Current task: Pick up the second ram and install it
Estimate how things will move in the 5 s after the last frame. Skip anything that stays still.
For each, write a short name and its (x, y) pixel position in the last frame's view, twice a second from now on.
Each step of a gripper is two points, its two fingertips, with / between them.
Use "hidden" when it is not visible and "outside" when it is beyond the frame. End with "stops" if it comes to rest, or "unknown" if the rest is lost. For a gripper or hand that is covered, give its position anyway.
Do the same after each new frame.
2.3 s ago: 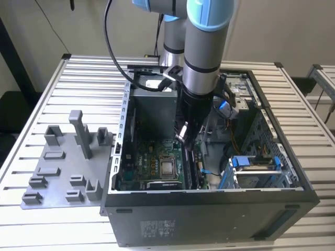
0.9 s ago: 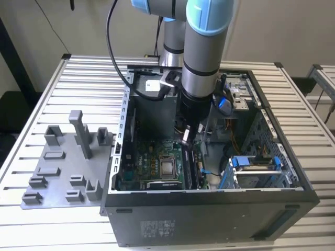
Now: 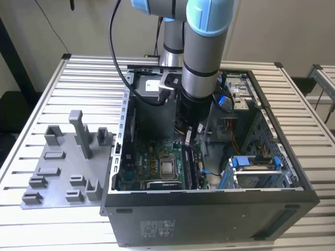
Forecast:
black two-finger gripper: (187, 155)/(188, 153) (188, 155)/(188, 153) (188, 156)/(189, 154) (188, 158)/(189, 155) (189, 159)/(189, 157) (189, 159)/(190, 157) (189, 160)/(190, 158) stops

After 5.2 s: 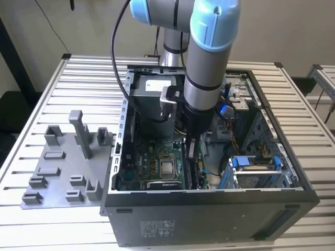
black two-finger gripper: (190, 162)/(191, 160) (190, 163)/(190, 161) (189, 164)/(190, 162) (189, 164)/(190, 162) (190, 163)/(190, 161) (191, 160)/(191, 158) (192, 157)/(192, 155) (192, 155)/(193, 153) (193, 153)/(193, 151) (193, 151)/(194, 149) (193, 148)/(194, 146)

